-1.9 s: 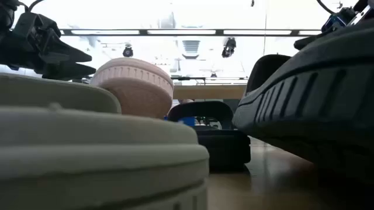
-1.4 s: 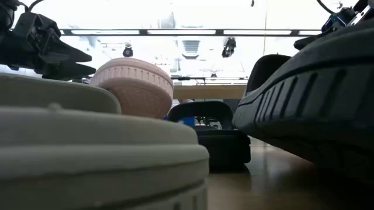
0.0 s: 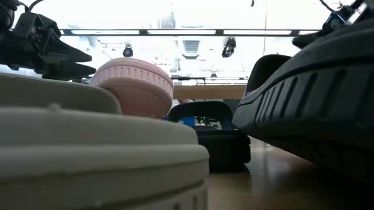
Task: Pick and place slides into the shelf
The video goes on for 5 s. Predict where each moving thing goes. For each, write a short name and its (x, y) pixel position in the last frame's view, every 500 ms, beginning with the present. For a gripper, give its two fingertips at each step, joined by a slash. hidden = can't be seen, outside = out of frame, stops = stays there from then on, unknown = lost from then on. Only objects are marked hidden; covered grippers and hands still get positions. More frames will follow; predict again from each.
robot's right gripper: (291, 41)/(291, 41) (291, 19)/(291, 19) (301, 43)/(301, 53) (334, 61)/(328, 65) outside/(365, 83) (356, 130)/(340, 114) (297, 111)/(297, 110) (291, 118)/(291, 117) (274, 117)/(274, 117) (278, 124)/(278, 124) (277, 130)/(275, 123)

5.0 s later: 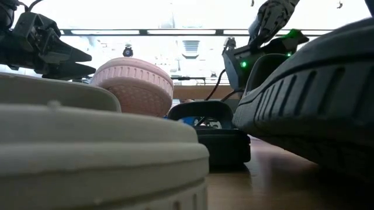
pink slide: (131, 94) (131, 94) (131, 94) (131, 94) (131, 94) (131, 94) (131, 93) (132, 94) (136, 86) (178, 82) (196, 77)
robot's left gripper: (92, 73)/(89, 63) (92, 73)/(89, 63) (92, 73)/(89, 63) (92, 73)/(89, 63) (95, 59)/(93, 42) (83, 70)/(75, 51) (75, 65)/(65, 42) stops
robot's right gripper: (277, 130)/(275, 123) (277, 119)/(275, 110) (285, 76)/(279, 77) (260, 53)/(250, 57) (174, 48)/(179, 52) (138, 91)/(139, 88) (121, 95)/(124, 92) (127, 109)/(128, 106) (132, 97)/(132, 97) (182, 82)/(182, 82) (201, 81)/(201, 81)

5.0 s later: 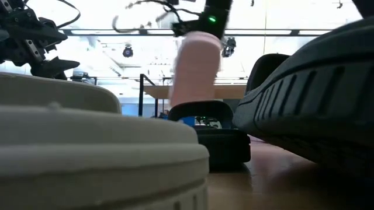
pink slide: (196, 77) (217, 106) (225, 115) (232, 124) (236, 128) stops
robot's left gripper: (75, 66)/(65, 44) (75, 67)/(65, 45) (80, 68)/(72, 48) (81, 69)/(74, 49) (81, 69)/(74, 49) (81, 69)/(74, 50) (81, 69)/(74, 50) (81, 69)/(74, 50) (81, 69)/(74, 50) (81, 70)/(74, 50) (83, 75)/(77, 57)
robot's right gripper: (201, 81)/(201, 81) (219, 106)/(219, 106) (237, 118)/(237, 118) (236, 116)/(236, 116) (242, 116)/(242, 109) (253, 110)/(252, 106) (261, 83)/(256, 82) (305, 108)/(303, 105) (310, 139)/(310, 139) (326, 142)/(326, 142) (310, 136)/(310, 136)

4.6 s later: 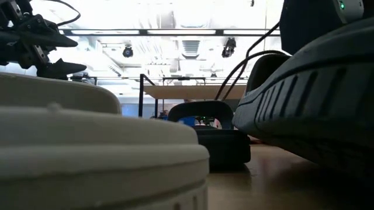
robot's left gripper: (82, 71)/(75, 51) (83, 76)/(77, 58) (83, 76)/(78, 59) (86, 75)/(81, 58) (89, 60)/(84, 40) (90, 61)/(85, 42) stops
robot's right gripper: (325, 141)/(325, 141) (312, 132)/(312, 132) (318, 126)/(318, 126) (311, 124)/(311, 124) (302, 122)/(302, 122) (289, 123)/(289, 123) (303, 118)/(303, 118) (285, 123)/(285, 123) (294, 145)/(294, 145) (284, 137)/(284, 137) (297, 135)/(297, 135)

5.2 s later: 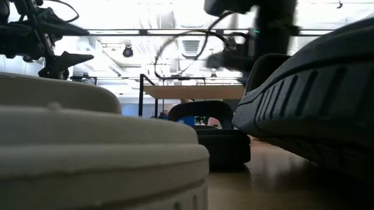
pink slide: (230, 127) (234, 127) (238, 127) (241, 127) stops
black slide: (313, 104) (313, 104) (313, 104) (313, 104) (313, 104) (312, 103) (311, 101) (312, 103) (310, 96) (308, 88) (281, 69)
robot's left gripper: (92, 58)/(89, 38) (93, 59)/(90, 41) (93, 59)/(90, 41) (93, 60)/(91, 42) (93, 61)/(90, 42) (93, 64)/(91, 46) stops
robot's right gripper: (256, 126)/(256, 126) (201, 128)/(201, 128) (217, 134)/(217, 134) (205, 128)/(205, 128) (190, 72)/(190, 72) (309, 31)/(309, 37) (351, 79)/(338, 82) (337, 71)/(324, 76) (315, 76)/(304, 79) (293, 88)/(290, 84) (273, 57)/(274, 58)

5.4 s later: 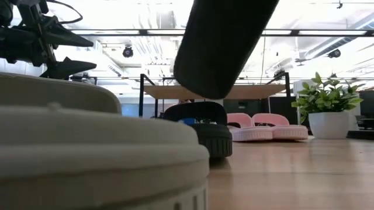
black slide: (223, 40) (195, 94) (190, 117) (188, 120) stops
robot's right gripper: (218, 42)/(219, 42) (189, 92)/(190, 92) (198, 107)/(198, 107) (197, 110)/(202, 104) (205, 100)/(209, 94) (216, 100)/(217, 100) (207, 113)/(207, 113) (197, 115)/(197, 115) (209, 86)/(209, 86) (208, 89)/(208, 89) (197, 112)/(197, 103)

